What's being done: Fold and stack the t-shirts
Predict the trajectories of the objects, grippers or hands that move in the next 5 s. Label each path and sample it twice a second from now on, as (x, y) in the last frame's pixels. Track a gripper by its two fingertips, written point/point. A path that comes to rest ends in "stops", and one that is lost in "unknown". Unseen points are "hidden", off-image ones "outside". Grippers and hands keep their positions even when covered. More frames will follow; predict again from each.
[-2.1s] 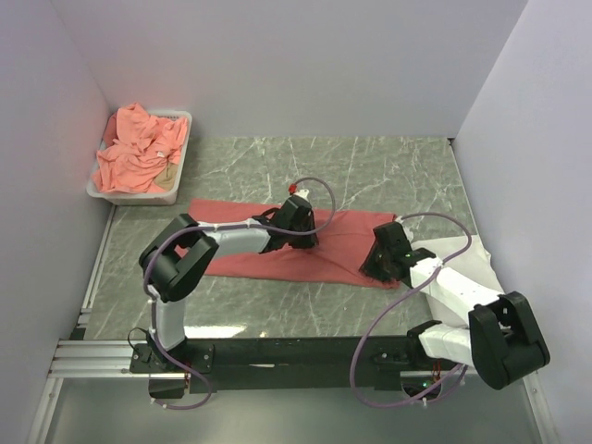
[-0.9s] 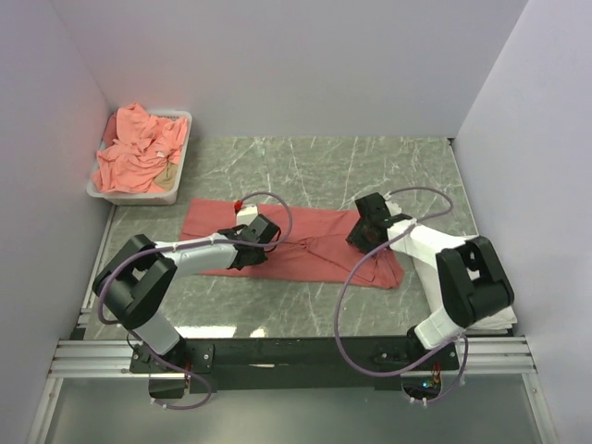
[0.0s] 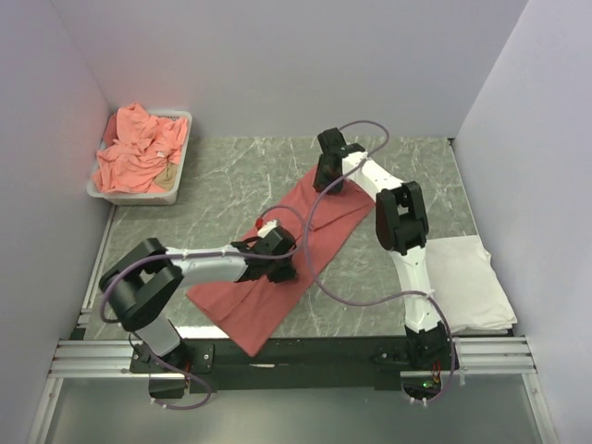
dusty red t-shirt: (282, 258) (282, 253) (284, 252) (285, 251) (294, 246) (306, 241) (309, 240) (309, 240) (314, 237) stops
robot's left gripper: (294, 276)/(298, 275) (315, 246)/(323, 244) (283, 279)/(285, 278) (287, 296)/(288, 296) (325, 283)/(326, 283) (344, 265)/(347, 265) (317, 255)/(320, 254) (299, 289)/(300, 289) (314, 294)/(315, 293) (309, 285)/(317, 283) (259, 302)/(271, 299)
robot's right gripper: (317, 191)/(328, 193) (314, 175)/(326, 178) (330, 181)/(340, 185) (329, 206)/(338, 209) (334, 185)/(342, 188) (334, 181)/(343, 183) (340, 183)/(350, 187) (327, 227)/(336, 230) (338, 218)/(347, 221) (341, 220)/(350, 223) (345, 283)/(355, 287)

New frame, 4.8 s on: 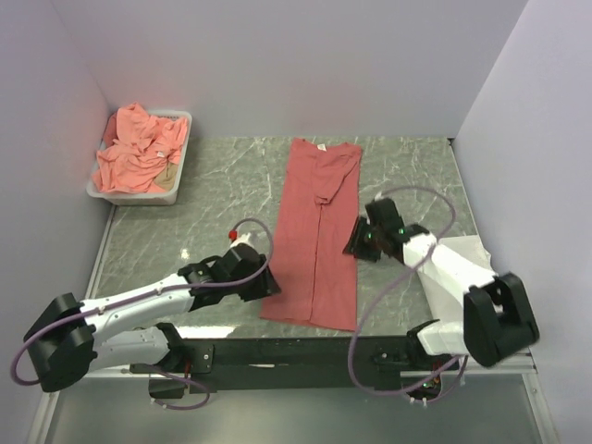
dusty red t-shirt: (315, 237) (315, 237) (315, 237) (315, 237) (315, 239) (316, 236) (316, 225) (316, 214) (316, 209) stops
robot's left gripper: (269, 293)/(280, 290) (254, 311)/(265, 309) (257, 313)/(267, 310) (263, 314)/(266, 313) (268, 320)/(268, 320) (276, 313)/(276, 313) (287, 266)/(287, 266) (292, 236)/(292, 236) (290, 213)/(290, 213) (284, 208)/(284, 208) (283, 205)/(284, 205)
robot's right gripper: (344, 251)/(354, 255) (348, 305)/(358, 310) (350, 320)/(360, 325) (346, 327)/(356, 332) (352, 328)/(355, 330) (357, 308)/(357, 308) (343, 264)/(343, 264) (342, 236)/(342, 236) (350, 219)/(350, 219) (349, 211)/(349, 211) (351, 207)/(351, 207)

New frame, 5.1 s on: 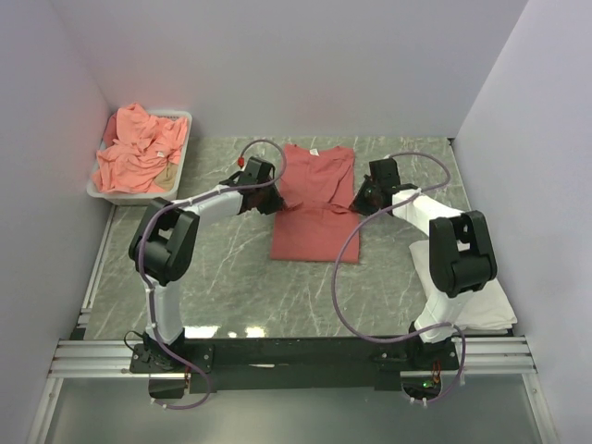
dusty red t-shirt: (316, 205) (316, 205) (316, 205) (316, 204) (314, 203) (304, 214) (298, 225) stops
robot's left gripper: (281, 208)/(286, 205) (278, 192)/(278, 192) (293, 204)/(293, 204) (288, 204)/(288, 204) (285, 207)/(285, 207) (272, 222)/(272, 222) (258, 235)/(258, 235) (254, 237)/(258, 235) (262, 281)/(265, 279) (261, 281)/(264, 279) (246, 282)/(256, 277)
robot's right gripper: (351, 207)/(352, 208) (341, 197)/(349, 201) (320, 207)/(320, 207) (321, 206)/(321, 206) (320, 206)/(320, 206) (306, 217)/(306, 217) (302, 237)/(302, 237) (321, 232)/(321, 232) (330, 276)/(330, 276) (347, 279)/(347, 279) (349, 275)/(356, 278)

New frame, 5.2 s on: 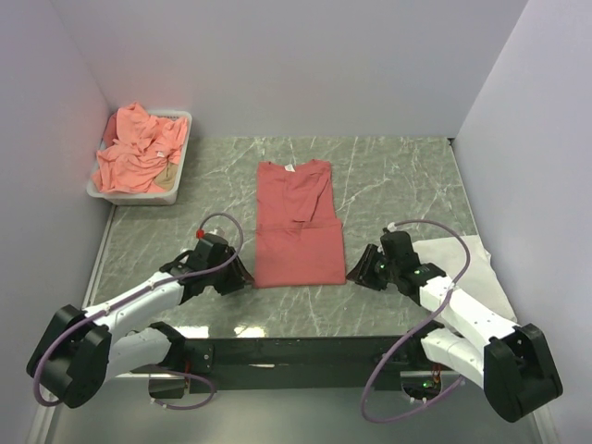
dusty red t-shirt: (298, 225) (298, 225) (298, 225) (298, 225) (295, 236) (296, 250) (296, 237) (295, 224) (293, 215) (290, 205) (290, 205)
robot's left gripper: (243, 286)/(253, 280) (251, 285)/(258, 281) (254, 283)/(260, 279) (258, 283)/(261, 282) (258, 292)/(258, 292) (260, 305)/(260, 305) (265, 272)/(265, 272) (255, 220)/(255, 220) (250, 189)/(250, 189) (246, 181)/(252, 173) (255, 171)/(256, 170)
robot's right gripper: (347, 277)/(354, 280) (343, 282)/(349, 285) (340, 278)/(346, 281) (342, 279)/(343, 279) (345, 284)/(345, 284) (350, 297)/(350, 297) (352, 269)/(352, 269) (342, 217)/(342, 217) (330, 180)/(330, 180) (323, 168)/(334, 174) (319, 180)/(328, 184)

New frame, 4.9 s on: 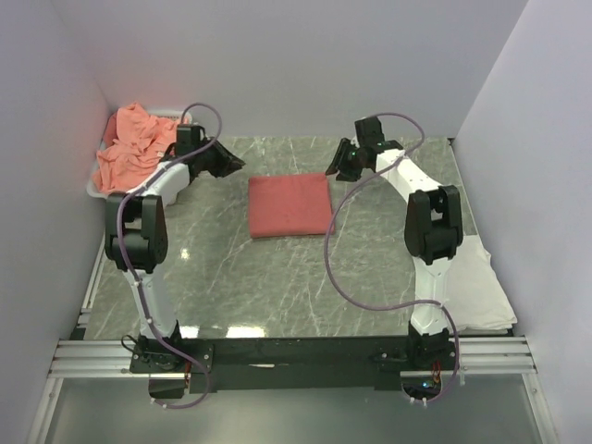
dusty red t-shirt: (290, 205) (290, 205) (290, 205) (290, 205) (290, 205) (324, 200) (372, 207) (415, 215) (443, 222) (459, 221) (470, 220)
robot's left gripper: (242, 167)/(245, 164) (290, 200)/(290, 200) (298, 220)/(298, 219) (297, 220)/(297, 220) (297, 216)/(297, 216) (289, 194)/(290, 193) (286, 196)/(287, 196) (275, 211)/(276, 210) (275, 218)/(276, 217) stops
robot's right gripper: (326, 174)/(335, 178) (319, 201)/(333, 204) (318, 201)/(336, 204) (313, 201)/(327, 204) (318, 204)/(318, 204) (349, 207)/(349, 207) (398, 223)/(398, 223) (443, 229)/(443, 229) (469, 228)/(469, 228) (478, 219)/(478, 219) (484, 213)/(484, 213)

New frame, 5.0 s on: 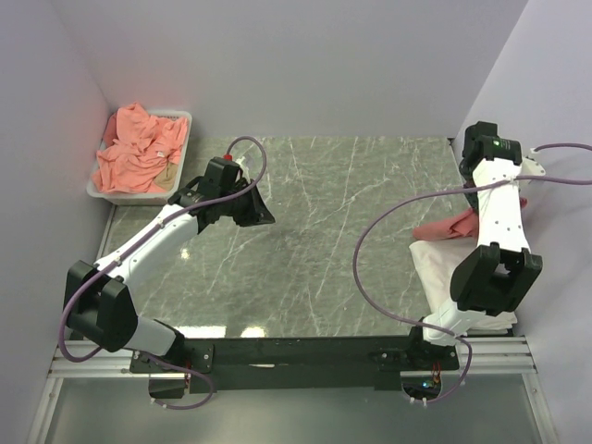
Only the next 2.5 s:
dusty red t-shirt: (470, 220) (475, 216) (469, 220) (459, 253) (461, 267) (461, 267)
robot's left gripper: (273, 220)/(274, 220) (273, 221)/(274, 221) (273, 221)/(274, 220) (275, 225)/(276, 224) (272, 224)/(275, 223) (239, 217)/(245, 215)
robot's right gripper: (484, 213)/(484, 213) (487, 201)/(487, 201) (481, 207)/(481, 207) (476, 224)/(491, 250) (415, 213)/(439, 231) (343, 218)/(370, 228)

